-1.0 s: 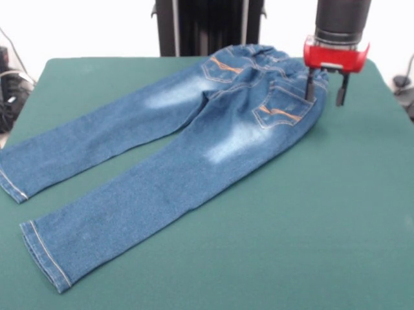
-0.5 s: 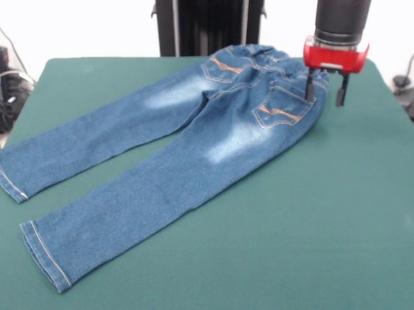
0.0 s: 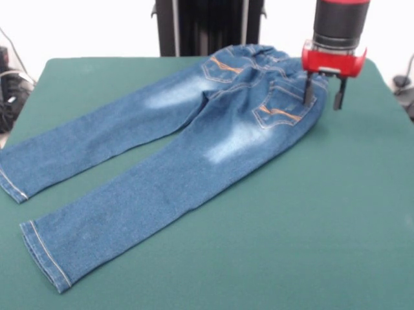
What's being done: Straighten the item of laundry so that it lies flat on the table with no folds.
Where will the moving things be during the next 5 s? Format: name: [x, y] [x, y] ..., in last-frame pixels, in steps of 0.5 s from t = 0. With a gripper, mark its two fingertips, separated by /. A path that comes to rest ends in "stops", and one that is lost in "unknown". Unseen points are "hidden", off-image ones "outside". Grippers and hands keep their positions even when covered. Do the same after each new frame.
blue denim jeans: [166, 152] [166, 152] [166, 152] [166, 152] [166, 152] [165, 152] [165, 152] [166, 152] [170, 152] [176, 152] [179, 152]
gripper: [335, 113]/[313, 109] [331, 116]/[310, 112] [331, 116]/[310, 112] [325, 121]/[304, 116] [322, 125]/[301, 120] [310, 123]/[301, 121] [305, 122]/[305, 122] [307, 121]/[307, 121] [316, 120]/[316, 120] [331, 120]/[331, 120] [335, 121]/[335, 121]

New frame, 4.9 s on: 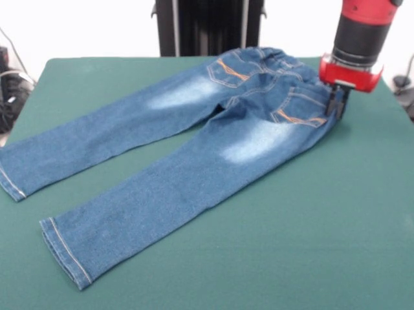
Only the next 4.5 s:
gripper: [335, 121]/[335, 121] [344, 125]/[323, 119] [342, 124]/[319, 117] [351, 74]/[325, 68] [317, 38]/[289, 32] [223, 22]/[199, 15] outside outside outside outside

